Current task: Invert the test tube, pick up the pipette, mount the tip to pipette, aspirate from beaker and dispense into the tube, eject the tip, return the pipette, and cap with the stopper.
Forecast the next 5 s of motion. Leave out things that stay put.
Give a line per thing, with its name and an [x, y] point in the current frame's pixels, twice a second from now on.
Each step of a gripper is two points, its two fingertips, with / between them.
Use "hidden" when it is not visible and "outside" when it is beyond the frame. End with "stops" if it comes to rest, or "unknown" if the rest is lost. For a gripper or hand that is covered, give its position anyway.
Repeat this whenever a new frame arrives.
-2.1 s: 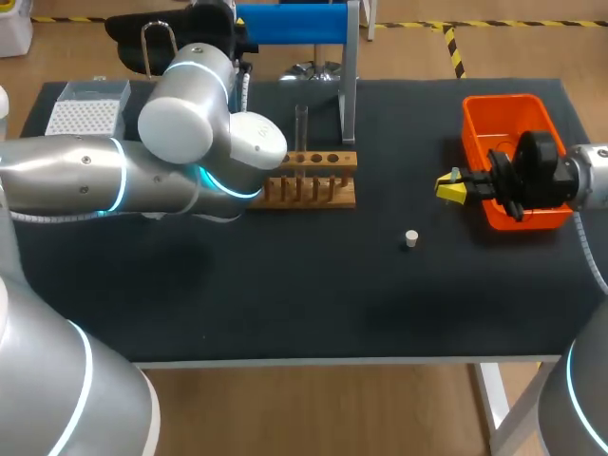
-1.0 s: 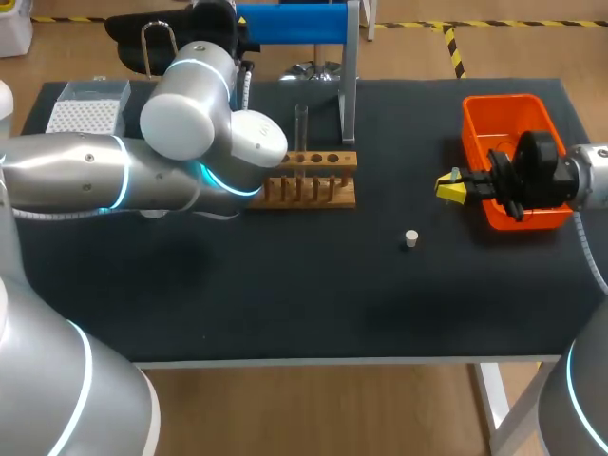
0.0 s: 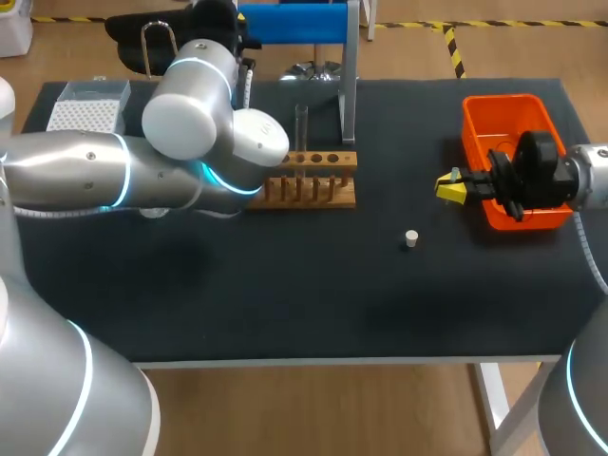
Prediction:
white and blue pipette: [237, 29] [240, 19] [237, 15] [239, 11] [235, 10] [241, 11] [253, 13] [277, 18] [301, 28] [306, 35] [307, 35]
robot's left gripper: [225, 15]/[237, 16] [231, 1]/[244, 2] outside outside outside outside outside outside outside outside/[321, 1] outside/[320, 1]

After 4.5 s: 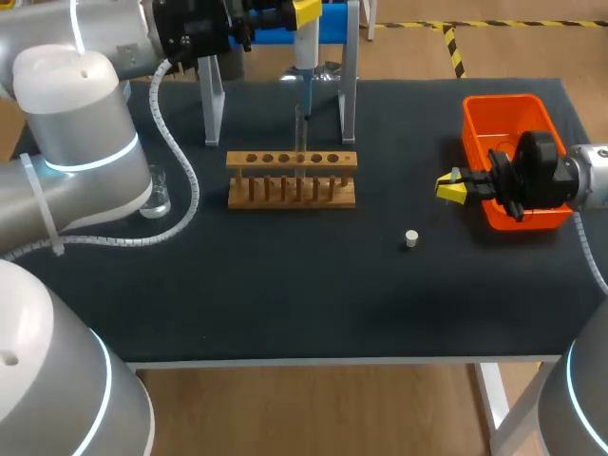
blue pipette tip: [452, 182] [452, 182] [452, 182] [452, 182] [452, 182] [450, 182] [436, 177] [400, 164] [366, 155] [337, 149] [323, 147]
robot's right gripper: [434, 190]/[433, 187] [434, 190]/[433, 187] [434, 190]/[433, 187] [434, 190]/[433, 187] [434, 190]/[433, 187] [434, 190]/[433, 187] [418, 184]/[417, 181] [383, 172]/[382, 169] [349, 162]/[348, 159] [320, 156]/[320, 154] [303, 153]/[303, 151]

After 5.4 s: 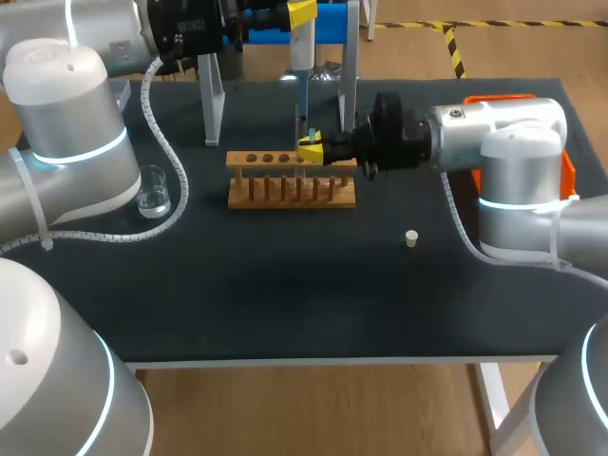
blue pipette tip: [312, 144] [307, 140] [305, 137] [303, 136] stops
robot's right gripper: [295, 151]/[295, 148] [291, 146]/[290, 144] [288, 144]/[288, 142] [286, 143]/[286, 140] [285, 139]/[285, 136] stops

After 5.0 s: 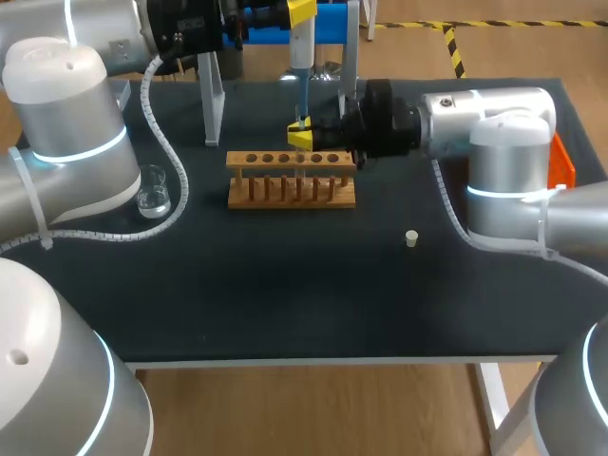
white and blue pipette: [302, 34] [302, 35] [302, 35] [302, 33] [302, 29] [302, 32] [302, 36] [302, 36] [302, 36] [300, 36] [277, 38]
blue pipette tip: [302, 131] [304, 132] [304, 132] [303, 130] [302, 126] [303, 129] [303, 133] [303, 134] [303, 134] [301, 134] [280, 135]
robot's left gripper: outside/[316, 1] outside/[316, 2] outside/[316, 2] outside/[316, 0] outside outside outside/[316, 3] outside/[316, 2] outside/[316, 2] outside/[316, 2] outside/[293, 8]
robot's right gripper: [284, 137]/[284, 134] [287, 138]/[286, 136] [286, 137]/[286, 134] [285, 134]/[285, 132] [284, 128]/[284, 125] [285, 124]/[284, 121] [295, 150]/[292, 120] [349, 187]/[341, 147] [392, 200]/[383, 158] stops

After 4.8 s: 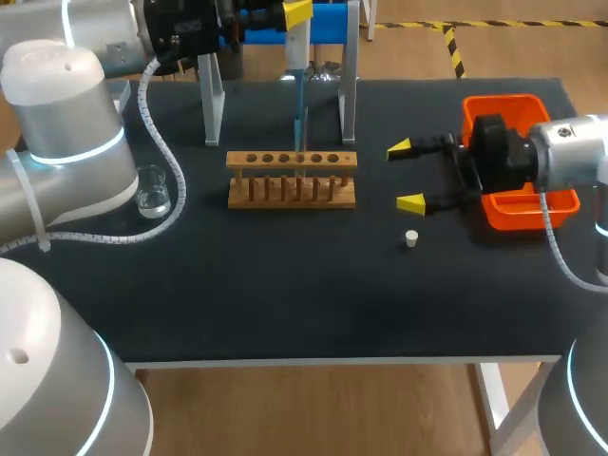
white and blue pipette: [297, 36] [247, 42] [186, 44] [145, 52] [132, 60] [128, 64] [124, 68] stops
blue pipette tip: [298, 134] [252, 136] [194, 135] [159, 139] [149, 145] [147, 149] stops
robot's left gripper: outside/[311, 2] [254, 6]/[258, 16] [188, 9]/[192, 19] [146, 20]/[150, 30] [132, 28]/[136, 37] [125, 35]/[129, 44] stops
robot's right gripper: [393, 201]/[383, 159] [392, 201]/[383, 159] [392, 201]/[383, 159] [393, 201]/[383, 159] [393, 201]/[383, 159] [393, 201]/[383, 159] [393, 201]/[383, 159] [393, 201]/[383, 159] [383, 204]/[373, 162] [326, 213]/[321, 171] [267, 217]/[268, 175]

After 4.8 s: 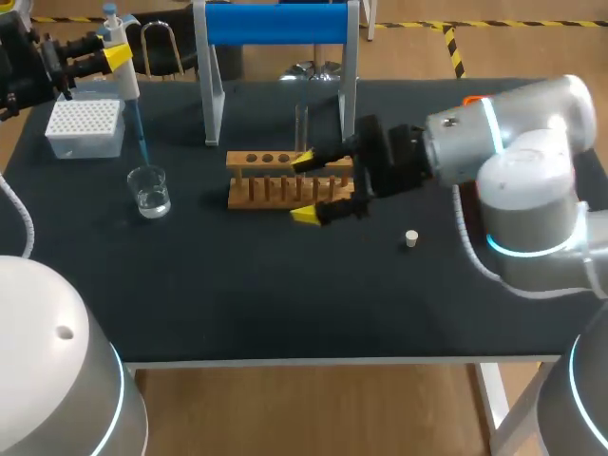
white and blue pipette: [124, 68] [124, 68] [124, 68] [124, 68] [124, 68] [124, 68] [124, 68] [124, 80] [123, 92] [124, 100] [124, 107]
blue pipette tip: [144, 153] [144, 153] [144, 153] [144, 153] [144, 153] [144, 153] [144, 153] [146, 162] [147, 171] [147, 175] [147, 180]
robot's left gripper: [124, 36]/[128, 45] [124, 36]/[128, 45] [124, 36]/[128, 45] [124, 36]/[128, 45] [124, 36]/[128, 45] [124, 36]/[128, 45] [124, 36]/[128, 45] [122, 43]/[126, 52] [121, 61]/[126, 70] [123, 74]/[128, 83] [123, 80]/[128, 89]
robot's right gripper: [290, 214]/[289, 173] [241, 218]/[246, 174] [208, 218]/[219, 178] [187, 219]/[201, 180] [177, 219]/[195, 181] stops

